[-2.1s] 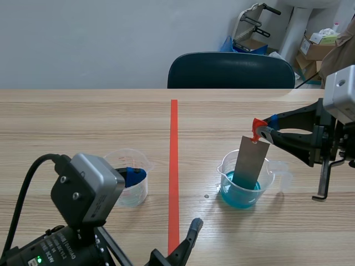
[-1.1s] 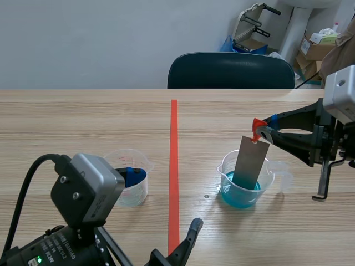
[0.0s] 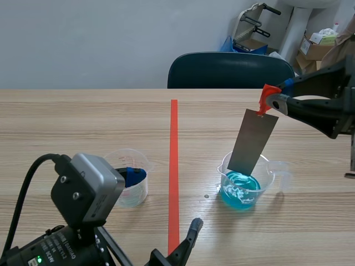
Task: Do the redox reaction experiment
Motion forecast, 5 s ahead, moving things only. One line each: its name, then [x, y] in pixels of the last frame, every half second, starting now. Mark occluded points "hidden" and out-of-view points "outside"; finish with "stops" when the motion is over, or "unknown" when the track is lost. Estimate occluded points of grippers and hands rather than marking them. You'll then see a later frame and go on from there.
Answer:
metal plate with red tab: [254, 138] [260, 127] [264, 121] [267, 104] [269, 95] [267, 99] [265, 101] stops
robot's right gripper: [270, 95] [283, 74] [281, 63] [284, 58] [279, 35] [277, 37] stops

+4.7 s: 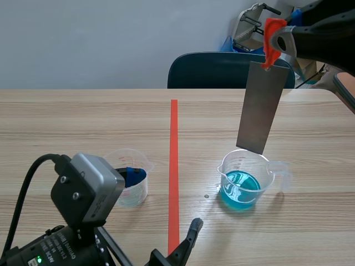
robot's left gripper: [171, 199] [171, 199] [171, 199] [171, 199] [171, 199] [171, 199] [171, 195] [185, 175] [220, 161] [227, 155] [220, 161]

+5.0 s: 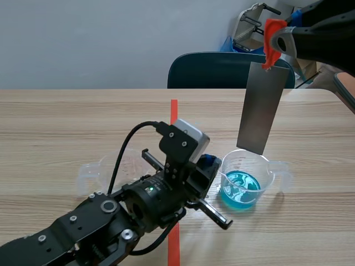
robot's left gripper: [220, 161] [166, 186] [88, 211] [45, 177] [41, 178] stops

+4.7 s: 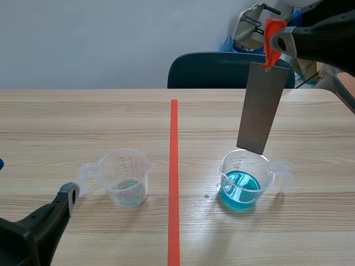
metal plate with red tab: [262, 101] [263, 102] [263, 102] [263, 103] [208, 102] [153, 101] [106, 103] [98, 110] stops
robot's right gripper: [275, 37] [275, 37] [275, 37] [276, 39] [240, 21] [147, 20] [78, 38] [74, 46] stops

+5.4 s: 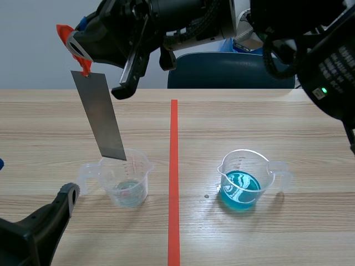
metal plate with red tab: [98, 109] [98, 109] [98, 109] [102, 115] [107, 123] [112, 131] [119, 146] [111, 158] [103, 165] [101, 172] [99, 179]
robot's right gripper: [73, 44] [73, 44] [73, 44] [73, 44] [71, 40] [91, 72] [109, 113] [91, 131] [80, 150] [86, 154] [86, 154]

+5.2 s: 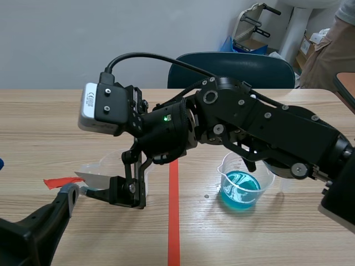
robot's left gripper: [41, 176] [41, 176] [41, 176] [41, 176] [41, 176] [41, 176] [41, 176] [41, 176] [23, 149] [20, 109] [18, 105]
robot's right gripper: [86, 154] [86, 153] [86, 153] [86, 153] [86, 153] [86, 153] [86, 153] [114, 154] [204, 126] [225, 129] [231, 119]

